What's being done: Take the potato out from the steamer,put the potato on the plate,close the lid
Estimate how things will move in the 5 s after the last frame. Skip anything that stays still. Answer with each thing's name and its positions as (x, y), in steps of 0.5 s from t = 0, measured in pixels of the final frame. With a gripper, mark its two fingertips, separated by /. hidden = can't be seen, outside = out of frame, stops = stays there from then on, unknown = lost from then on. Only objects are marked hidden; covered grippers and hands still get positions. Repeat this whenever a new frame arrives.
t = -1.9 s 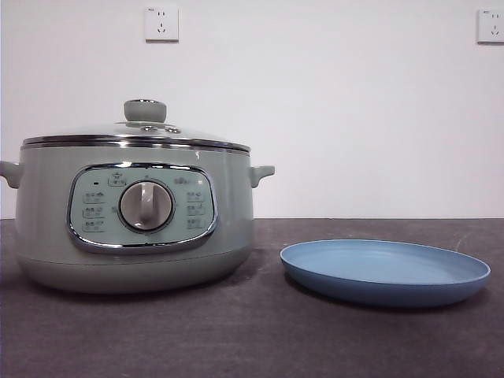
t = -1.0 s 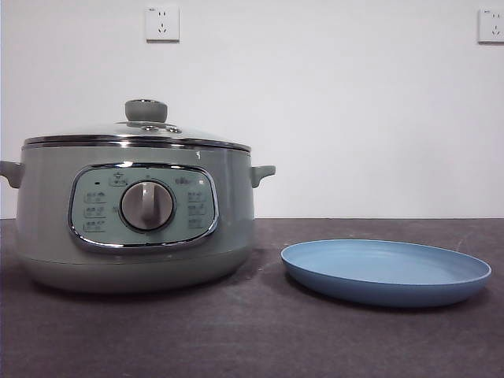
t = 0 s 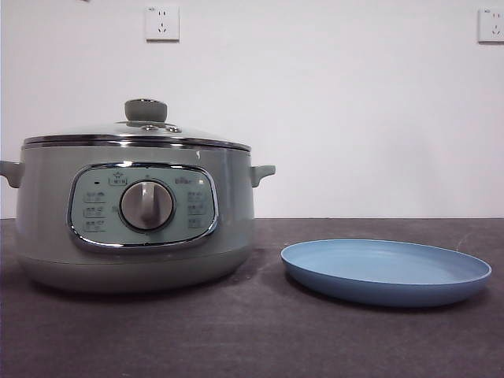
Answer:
glass lid with knob: (137, 131) (137, 131) (137, 131) (137, 131) (136, 130) (134, 103) (137, 28) hidden hidden hidden hidden
left gripper: outside (119, 84)/(166, 66) (125, 124)/(176, 119) (132, 119)/(174, 118) (136, 116)/(172, 117) (130, 102)/(167, 102) outside outside outside outside outside
right gripper: outside outside outside outside outside outside outside (232, 0)/(269, 28) (112, 123)/(184, 140) (112, 169)/(186, 177) (121, 177)/(172, 181)

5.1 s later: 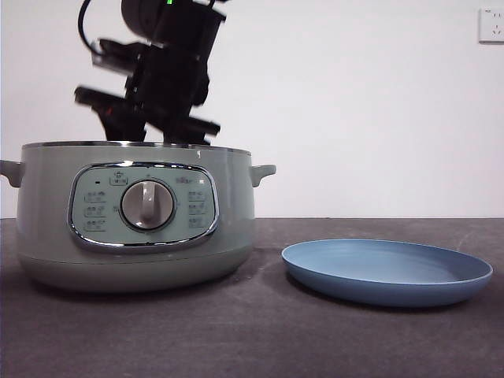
glass lid with knob: hidden hidden hidden hidden hidden hidden (150, 29) (153, 95) (142, 123) (139, 131) (136, 131)
brown potato: hidden (323, 2) (375, 41) (369, 205) (374, 251) (380, 252) stops
left gripper: outside outside outside outside outside outside outside (152, 73)/(184, 74) (146, 101)/(177, 102) (143, 114)/(175, 116) (140, 114)/(172, 115)
right gripper: (123, 176)/(168, 180) outside (356, 32)/(400, 29) (347, 200)/(389, 193) (348, 222)/(398, 221) (341, 128)/(416, 142) outside outside outside outside outside

